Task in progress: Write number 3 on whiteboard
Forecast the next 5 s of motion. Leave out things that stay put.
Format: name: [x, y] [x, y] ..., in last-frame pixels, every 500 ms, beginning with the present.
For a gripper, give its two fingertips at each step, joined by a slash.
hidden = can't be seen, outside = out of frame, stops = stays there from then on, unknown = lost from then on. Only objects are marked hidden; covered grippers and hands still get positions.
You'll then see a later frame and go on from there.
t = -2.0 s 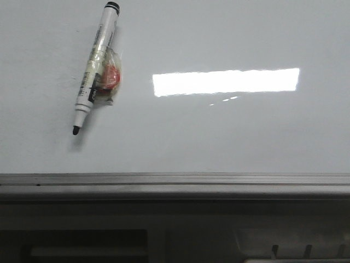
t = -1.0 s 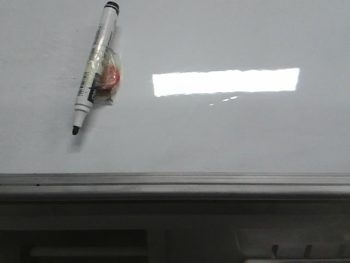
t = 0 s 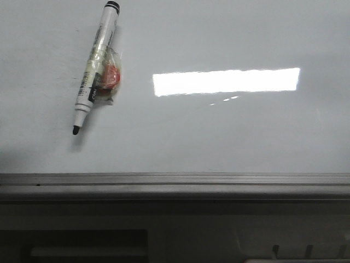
white marker with taped red magnet: [98, 69] [98, 69] [98, 69] [96, 53] [93, 26] [90, 4] [90, 4] [74, 3] [60, 1] hidden [195, 1]
left gripper: outside [53, 47]/[26, 64] [97, 82]/[67, 92] [95, 91]/[80, 87] [69, 67]/[76, 52] [49, 48]/[72, 23] [48, 48]/[71, 24] outside outside outside outside

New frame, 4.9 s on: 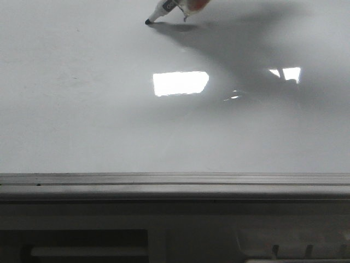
white marker with taped red magnet: [186, 1] [230, 2] [229, 26] [227, 47] [196, 54] [180, 20] hidden hidden hidden hidden hidden
right gripper: outside outside [235, 8]/[250, 16] [231, 29]/[248, 37] [202, 36]/[219, 41] [194, 1]/[210, 3] outside outside outside outside outside

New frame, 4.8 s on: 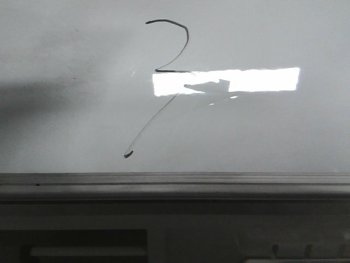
white marker with taped red magnet: hidden [86, 23] [95, 32] [104, 41] [113, 50] [110, 47] [107, 43] stops
left gripper: outside [100, 49]/[84, 56] [114, 52]/[90, 59] [129, 54]/[97, 62] [143, 56]/[104, 65] outside outside outside outside outside outside

